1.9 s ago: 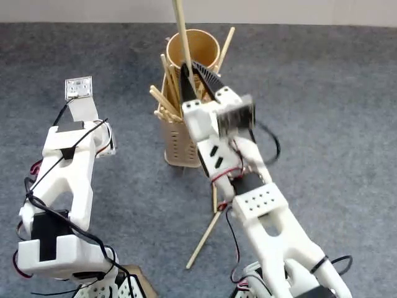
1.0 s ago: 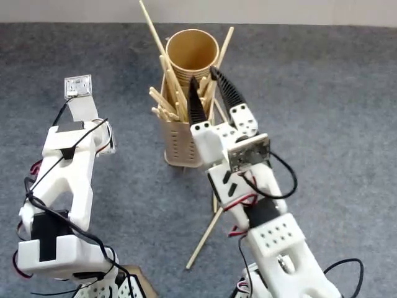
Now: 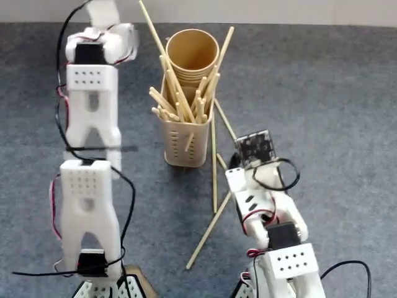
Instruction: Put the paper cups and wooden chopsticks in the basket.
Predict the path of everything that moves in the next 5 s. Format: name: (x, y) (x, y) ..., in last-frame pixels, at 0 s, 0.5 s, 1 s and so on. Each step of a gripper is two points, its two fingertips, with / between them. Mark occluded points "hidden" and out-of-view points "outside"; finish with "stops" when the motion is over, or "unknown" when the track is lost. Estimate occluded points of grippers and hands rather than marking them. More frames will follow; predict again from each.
wooden chopstick: (167, 61) (184, 60) (187, 60) (187, 61) (176, 63) (174, 63) (170, 64) (167, 72) (164, 81) (161, 91) (168, 104)
left gripper: (109, 78)/(120, 77) (138, 39)/(155, 36) (172, 40)/(198, 43) (173, 44)/(192, 47) (167, 49)/(176, 50) (167, 49)/(174, 50) (153, 50)/(165, 50) (147, 53)/(159, 52) (144, 56)/(154, 56) (141, 59)/(149, 59) (151, 67)/(159, 67)
right gripper: (235, 153)/(251, 148) (228, 161)/(244, 156) stops

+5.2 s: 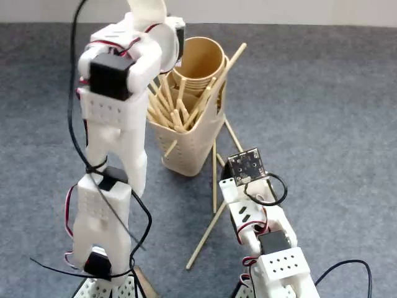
beige plastic basket: (188, 118) (187, 118) (187, 118) (187, 118) (183, 115) (196, 108) (219, 100) (241, 90) (243, 73) (231, 72) (197, 64)
stack of brown paper cups: (198, 66) (197, 66) (197, 66) (197, 66) (192, 63) (203, 59) (225, 55) (246, 50) (244, 31) (233, 29) (194, 19)
wooden chopstick: (173, 110) (171, 106) (169, 103) (169, 103) (163, 100) (173, 93) (192, 85) (211, 76) (207, 56) (207, 58) hidden
left gripper: (158, 71)/(165, 72) (178, 87)/(190, 93) (195, 95)/(214, 107) (191, 83)/(213, 96) (188, 82)/(203, 89) (199, 76)/(209, 81) (215, 66)/(224, 72) (229, 55)/(238, 61) (223, 37)/(232, 42) (213, 35)/(221, 40) (171, 28)/(179, 32)

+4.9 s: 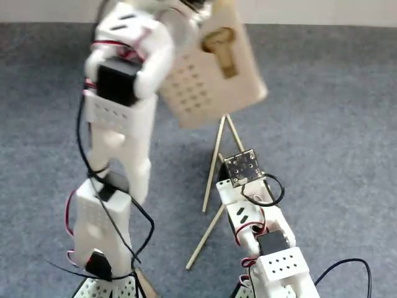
beige plastic basket: (205, 63) (177, 68) (149, 72) (146, 79) (149, 87) (156, 88) (168, 78) (174, 83) stops
stack of brown paper cups: (202, 17) (174, 22) (147, 26) (148, 32) (157, 39) (166, 39) (173, 29) (185, 30) (189, 32) stops
wooden chopstick: hidden hidden hidden hidden hidden (135, 84) (143, 71) (154, 72) hidden (158, 76) (158, 76)
left gripper: (178, 26)/(187, 30) (150, 32)/(159, 35) (122, 37)/(131, 40) (133, 50)/(142, 53) (152, 64)/(161, 67) (165, 68)/(174, 71) (168, 57)/(177, 60) (181, 57)/(191, 62) (176, 45)/(198, 53) (45, 62)/(59, 59) (71, 124)/(78, 122)
right gripper: (223, 164)/(239, 158) (223, 164)/(239, 158) (223, 164)/(239, 158) (223, 164)/(239, 158) (223, 164)/(239, 158) (223, 164)/(239, 158) (223, 164)/(239, 158) (223, 164)/(239, 158) (223, 164)/(239, 158) (234, 166)/(250, 161) (236, 135)/(253, 130)

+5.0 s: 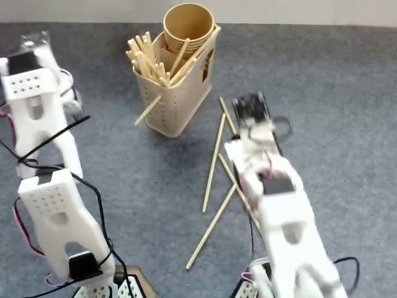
wooden chopstick: (214, 163) (214, 163) (211, 163) (203, 165) stops
wooden chopstick: (239, 143) (239, 143) (239, 143) (239, 143) (238, 143) (233, 134) (230, 112) hidden hidden (156, 53) (157, 62)
wooden chopstick: (246, 204) (246, 204) (246, 204) (246, 204) (246, 202) (247, 193) (249, 174) hidden hidden hidden hidden
wooden chopstick: (216, 218) (216, 218) (216, 218) (216, 218) (216, 218) (216, 217) (212, 215) (208, 216) stops
left gripper: (71, 124)/(78, 122) (76, 130)/(81, 129) (76, 130)/(81, 129) (76, 130)/(81, 129) (76, 130)/(81, 129) (76, 130)/(81, 129) (76, 130)/(81, 129) (79, 134)/(84, 132) (82, 134)/(87, 133) stops
right gripper: (236, 135)/(253, 130) (217, 160)/(236, 155) (214, 167)/(237, 161) (211, 173)/(240, 164) (226, 179)/(244, 172) (235, 163)/(241, 160) (230, 110)/(237, 109) (195, 0)/(203, 0) (170, 0)/(180, 0) (153, 4)/(168, 1) (146, 15)/(174, 4)

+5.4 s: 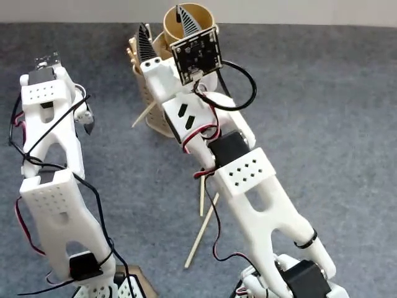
wooden chopstick: (203, 165) (203, 165) (203, 165) (203, 165) (203, 165) (203, 165) (203, 165) (203, 166) (202, 156) (200, 146) (202, 130)
wooden chopstick: (208, 216) (208, 216) (208, 216) (208, 216) (208, 216) (209, 216) (209, 218) (210, 219) (208, 204) (206, 189) (206, 167)
right gripper: (141, 24)/(178, 6) (139, 25)/(172, 9) (150, 27)/(179, 14) (174, 64)/(202, 53) (190, 141)/(216, 131) (200, 193)/(222, 185) (202, 193)/(217, 189) (204, 194)/(211, 192) (202, 181)/(209, 180) (200, 169)/(207, 168) (202, 148)/(209, 147)

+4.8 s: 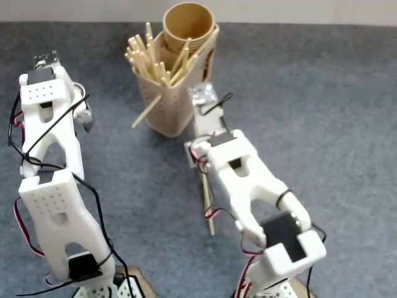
wooden chopstick: (199, 140) (207, 117) (216, 93) (208, 78) (177, 73) (146, 68) (179, 122) (217, 177) hidden hidden hidden
wooden chopstick: (205, 180) (207, 147) (209, 113) (203, 106) (185, 138) (166, 170) (163, 176) (163, 176) (164, 176) (169, 177) (174, 177)
right gripper: (199, 161)/(206, 160) (206, 129)/(213, 127) (213, 96)/(220, 94) (205, 76)/(212, 73) (174, 74)/(181, 70) (143, 71)/(149, 66) (170, 119)/(180, 115) (198, 170)/(214, 167) (179, 180)/(199, 175) (180, 174)/(194, 172) (180, 168)/(190, 169)

